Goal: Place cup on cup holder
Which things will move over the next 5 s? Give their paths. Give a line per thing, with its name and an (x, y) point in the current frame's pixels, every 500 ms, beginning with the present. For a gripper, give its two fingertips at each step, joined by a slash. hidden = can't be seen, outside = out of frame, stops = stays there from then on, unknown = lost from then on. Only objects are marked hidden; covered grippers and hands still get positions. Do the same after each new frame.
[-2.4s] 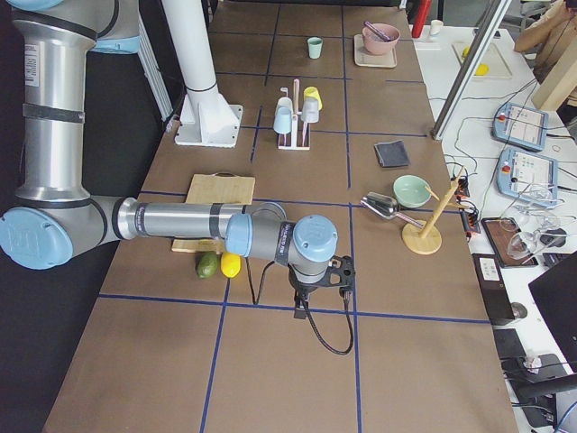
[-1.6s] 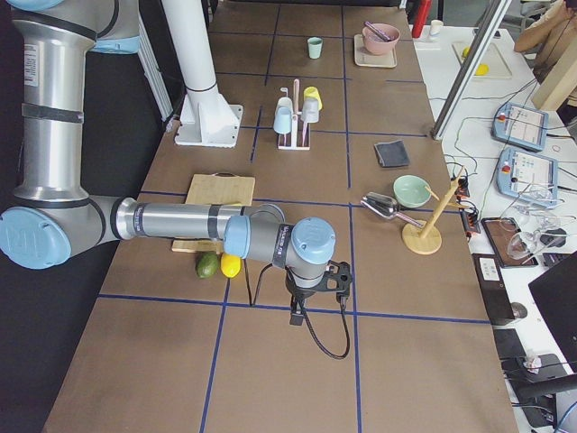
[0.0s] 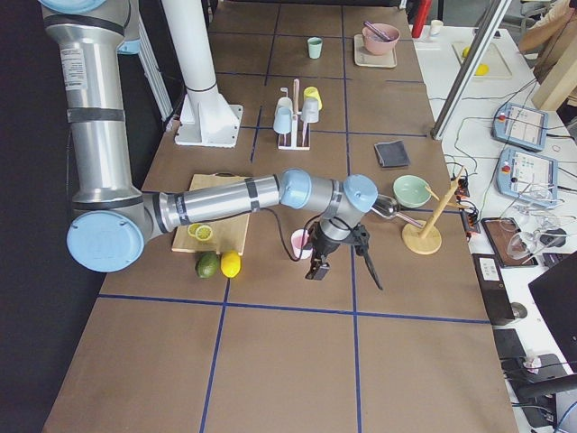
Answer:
robot's left gripper: outside (337, 1)/(332, 11) (337, 12)/(330, 22) (334, 23)/(327, 33) (326, 43)/(319, 51) (323, 48)/(316, 56) (326, 45)/(317, 54) (324, 45)/(316, 54) (320, 47)/(313, 56) (314, 47)/(308, 56) (312, 45)/(306, 55)
robot's right gripper: (307, 251)/(309, 278) (316, 216)/(325, 236) (302, 216)/(315, 232) (300, 218)/(318, 232) (296, 225)/(317, 237) (295, 231)/(317, 243) (292, 234)/(314, 245) (291, 236)/(313, 247) (289, 238)/(311, 249) (288, 240)/(311, 251) (290, 243)/(309, 252)

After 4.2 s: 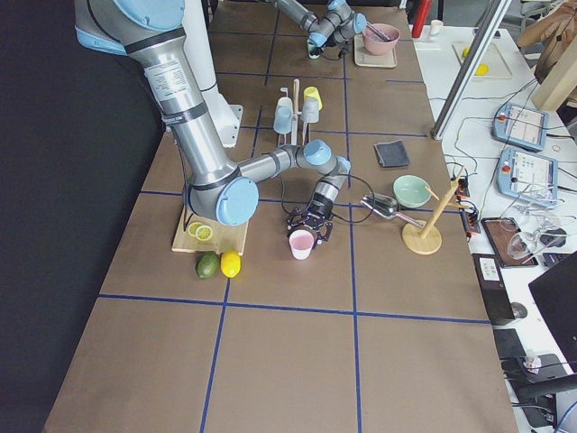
pink cup: (301, 244) (304, 239) (308, 233) (312, 222) (323, 188) (328, 170) hidden hidden (336, 106) (325, 97) (317, 94)
mint green cup: (315, 48) (314, 47) (313, 47) (314, 45) (324, 39) (334, 34) (344, 30) (342, 34) (339, 37) (325, 38) (305, 48)
robot's left gripper: (317, 47)/(310, 57) (313, 46)/(307, 56) (311, 46)/(306, 55) (312, 43)/(307, 50) (321, 36)/(315, 42) (336, 38)/(328, 43) (346, 33)/(336, 38) (354, 34)/(343, 38) (347, 43)/(334, 47) (335, 44)/(321, 49) (315, 48)/(301, 51)
robot's right gripper: (288, 239)/(311, 250) (288, 241)/(311, 252) (293, 242)/(311, 250) (302, 222)/(318, 231) (315, 186)/(329, 196) (330, 157)/(344, 167) (338, 152)/(352, 160) (333, 131)/(348, 137) (325, 111)/(341, 115) (316, 99)/(331, 103) (307, 98)/(323, 102)

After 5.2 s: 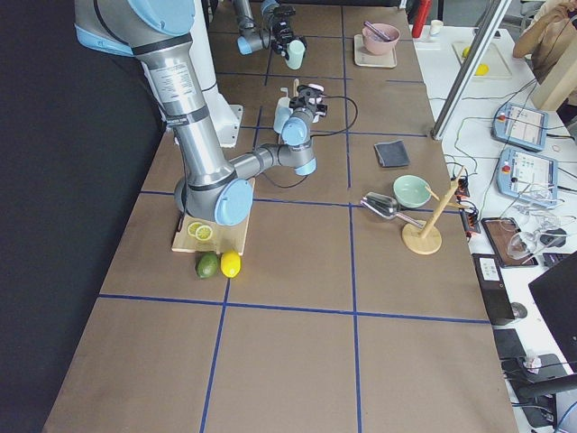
pink cup: (315, 95) (315, 97) (315, 99) (313, 117) hidden hidden (313, 122) stops
mint green cup: (295, 54) (292, 63) (289, 72) (290, 76) (286, 85) (283, 93) stops
robot's left gripper: (303, 59)/(289, 62) (297, 70)/(283, 72) (298, 77)/(284, 79) (298, 81)/(285, 83) (297, 83)/(284, 85) (299, 81)/(280, 84) (299, 70)/(279, 73) (311, 52)/(291, 57) (324, 49)/(306, 58) (341, 48)/(326, 57) (345, 21)/(337, 30)
robot's right gripper: (306, 98)/(321, 102) (306, 98)/(321, 102) (307, 101)/(322, 106) (304, 102)/(325, 108) (306, 95)/(327, 103) (324, 87)/(342, 101) (345, 135)/(355, 157) (348, 206)/(344, 232) (325, 257)/(319, 285) (309, 276)/(302, 306) (309, 271)/(303, 301)

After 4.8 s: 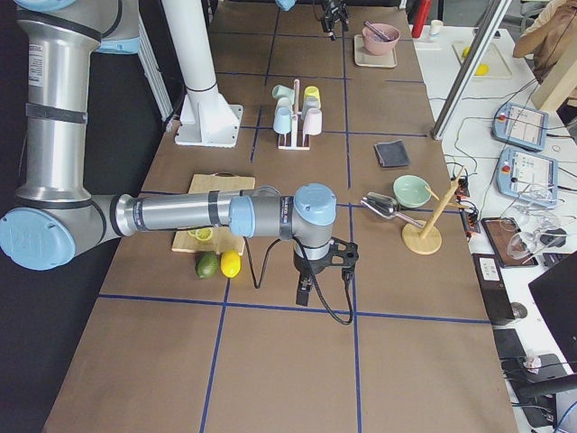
robot's left gripper: (346, 34)/(334, 43) (340, 7)/(335, 17) (326, 4)/(323, 16) (321, 8)/(320, 17) (324, 4)/(324, 12) outside/(324, 1) outside outside stops
robot's right gripper: (311, 273)/(304, 302) (307, 271)/(302, 301) (306, 273)/(301, 304) (309, 268)/(305, 298) (309, 268)/(303, 299) (309, 277)/(301, 310) (311, 276)/(303, 309) (310, 276)/(307, 309) (309, 279)/(306, 313) (307, 285)/(303, 318) (306, 285)/(303, 319)

